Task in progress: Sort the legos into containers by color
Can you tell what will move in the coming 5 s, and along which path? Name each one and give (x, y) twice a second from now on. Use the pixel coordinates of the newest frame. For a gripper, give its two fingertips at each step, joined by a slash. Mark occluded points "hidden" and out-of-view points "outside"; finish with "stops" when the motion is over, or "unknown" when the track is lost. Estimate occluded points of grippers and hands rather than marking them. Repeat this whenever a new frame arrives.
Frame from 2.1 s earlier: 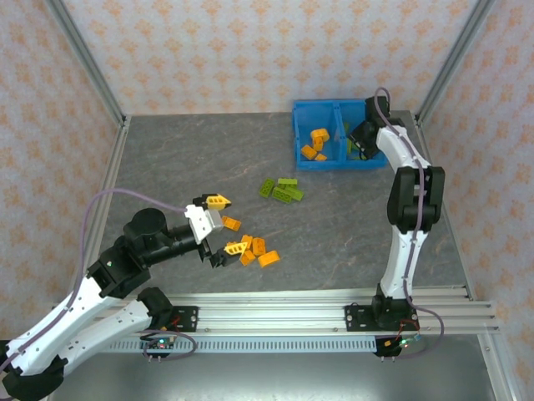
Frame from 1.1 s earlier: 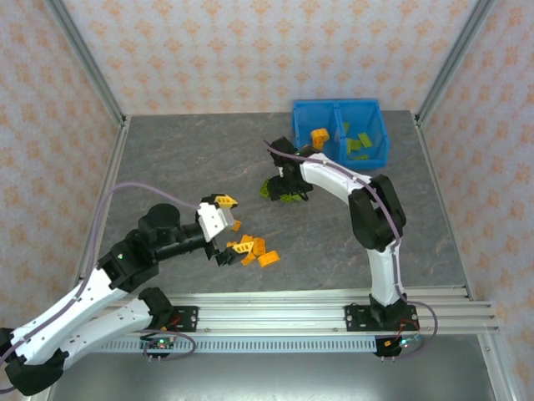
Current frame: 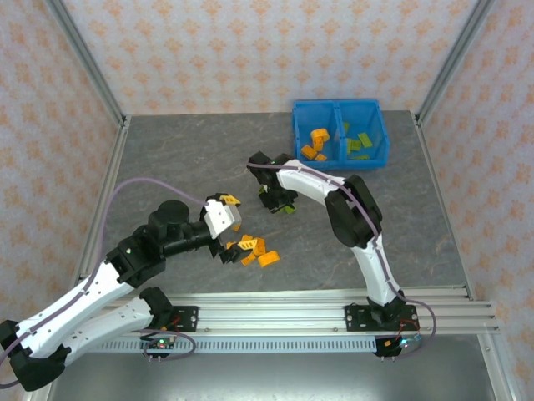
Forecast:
green lego brick: (278, 203) hidden hidden (351, 148) stops
green lego brick: (287, 206) (290, 194) hidden (362, 150) (363, 150) (365, 150) (365, 150) (365, 150) (365, 150) (365, 150) hidden
green lego brick: hidden hidden (287, 183) (287, 183) (287, 183) (287, 183) (287, 183) (287, 183) (292, 193) (314, 199) (353, 169)
robot's left gripper: (241, 205)/(256, 239) (242, 205)/(257, 239) (242, 205)/(257, 239) (244, 207)/(259, 241) (240, 204)/(257, 238) (248, 207)/(263, 240) (246, 203)/(262, 236) (232, 204)/(251, 236) (232, 207)/(250, 239) (236, 207)/(253, 239) (249, 213)/(261, 247)
robot's right gripper: (277, 209)/(283, 205) (278, 189)/(283, 187) (321, 167)/(326, 167) (360, 133)/(364, 135) (354, 134)/(365, 137) (357, 147)/(368, 151) (300, 173)/(315, 179) (288, 174)/(303, 187) (294, 187)/(302, 194) (315, 193)/(319, 197) (366, 163)/(369, 168)

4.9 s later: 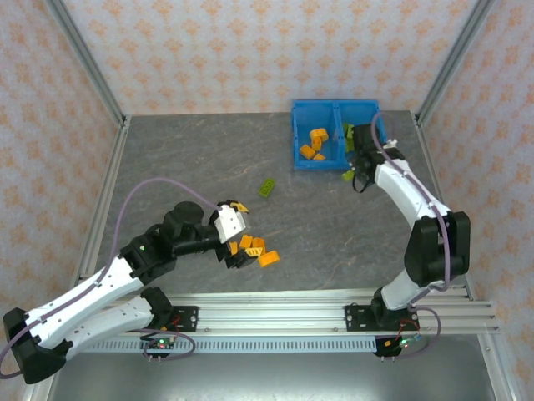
green lego brick: (351, 173) (360, 150) (358, 153) hidden (357, 151) stops
long orange lego brick: hidden hidden (231, 223) (231, 223) hidden hidden hidden hidden hidden (320, 155) (321, 146)
robot's left gripper: (249, 214)/(261, 247) (245, 209)/(260, 242) (240, 196)/(265, 218) (210, 213)/(241, 210) (212, 221)/(241, 226) (221, 225)/(242, 230) (226, 224)/(244, 227) (272, 175)/(290, 179) (313, 136)/(330, 141) (309, 132)/(331, 137) (265, 148)/(290, 154)
robot's right gripper: (361, 166)/(364, 170) (373, 136)/(377, 140) (368, 139)/(377, 149) (328, 165)/(349, 181) (267, 211)/(292, 218) (269, 215)/(295, 223) (273, 215)/(300, 223) (308, 191)/(337, 205) (344, 190)/(371, 210) (348, 193)/(374, 214) (345, 194)/(371, 214)

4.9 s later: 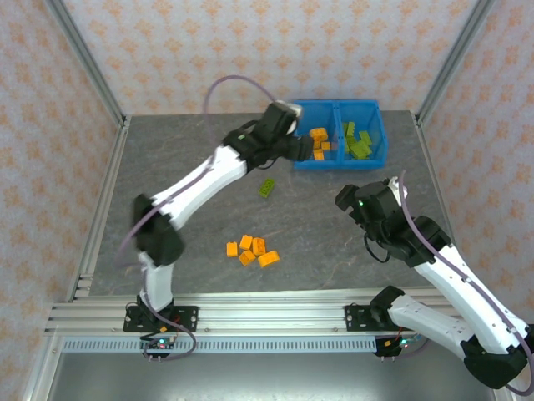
small orange lego brick: (232, 249) (232, 249) (232, 249) hidden hidden hidden hidden hidden hidden hidden (322, 138)
robot's left gripper: (282, 138)/(307, 144) (218, 221)/(242, 223) (219, 246)/(239, 247) (223, 250)/(240, 251) (227, 245)/(237, 245) (275, 172)/(285, 173) (316, 135)/(327, 136) (310, 128)/(327, 131) (255, 171)/(273, 177) (230, 238)/(249, 242) (236, 241)/(256, 247)
robot's right gripper: (347, 195)/(373, 215) (328, 193)/(356, 210) (309, 197)/(336, 208) (281, 228)/(304, 229) (282, 225)/(306, 226) (300, 189)/(328, 196) (320, 171)/(348, 184) (323, 171)/(351, 185) (309, 190)/(337, 200) (294, 207)/(321, 214) (297, 206)/(324, 212)

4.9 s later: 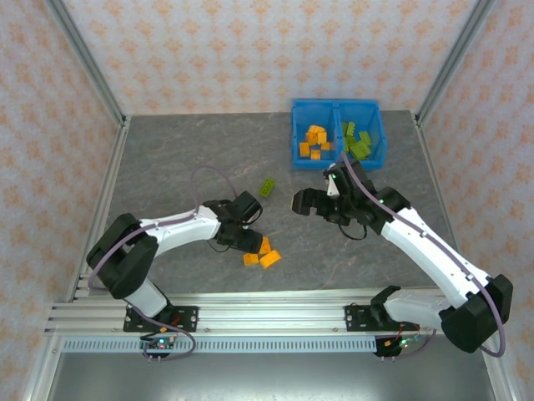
small orange lego brick: hidden hidden (285, 166) hidden hidden (306, 150) stops
robot's left gripper: (234, 241)/(255, 247) (238, 241)/(248, 244) (258, 203)/(267, 205) (307, 142)/(316, 144) (310, 129)/(324, 132) (280, 155)/(295, 158) (235, 239)/(255, 242) (240, 254)/(261, 255) (239, 260)/(258, 259) (240, 258)/(251, 257) (267, 206)/(277, 206)
robot's right gripper: (296, 206)/(323, 212) (293, 216)/(319, 220) (301, 207)/(328, 213) (322, 191)/(350, 201) (334, 193)/(361, 205) (330, 195)/(358, 208) (320, 195)/(348, 206) (299, 214)/(324, 219) (295, 230)/(319, 232) (294, 231)/(318, 233) (304, 213)/(331, 217)

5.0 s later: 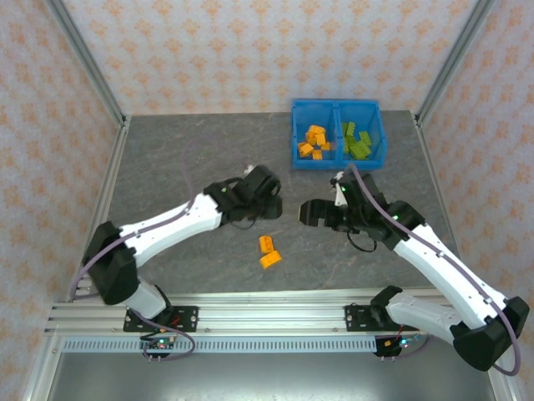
orange lego brick: (266, 245) (266, 245) (266, 245) (266, 245) (266, 245) (266, 245) (266, 245) (276, 234) hidden hidden hidden
robot's left gripper: (265, 207)/(276, 207) (306, 140)/(316, 140) (293, 122)/(311, 121) (295, 117)/(317, 118) (250, 212)/(270, 213) (251, 245)/(271, 245) (261, 246)/(271, 246) (269, 241)/(278, 241) (309, 169)/(318, 169) (304, 133)/(313, 131) (296, 112)/(315, 108)
robot's right gripper: (303, 214)/(330, 218) (326, 189)/(354, 200) (331, 188)/(359, 200) (330, 189)/(357, 201) (305, 210)/(330, 215) (299, 225)/(323, 229) (301, 224)/(325, 228) (302, 223)/(326, 227) (318, 194)/(345, 203) (326, 185)/(353, 197) (332, 185)/(358, 196)

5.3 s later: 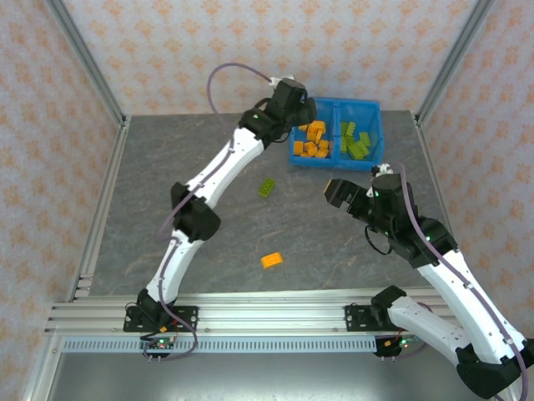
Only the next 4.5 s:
long orange lego brick: (272, 261) (272, 261) (272, 261) (272, 261) (273, 261) (275, 261) (280, 182) (302, 136) (304, 149) (305, 152)
robot's left gripper: (287, 111)/(308, 106) (263, 169)/(286, 179) (264, 237)/(280, 264) (262, 247)/(276, 273) (264, 255)/(272, 270) (268, 259)/(272, 267) (276, 184)/(283, 189) (301, 125)/(309, 128) (299, 131)/(312, 134) (254, 126)/(270, 132)
robot's right gripper: (331, 187)/(358, 199) (312, 205)/(339, 210) (302, 228)/(326, 229) (305, 232)/(329, 232) (305, 231)/(330, 232) (305, 230)/(331, 231) (313, 201)/(341, 207) (326, 186)/(353, 197) (326, 187)/(353, 198) (312, 190)/(338, 200)

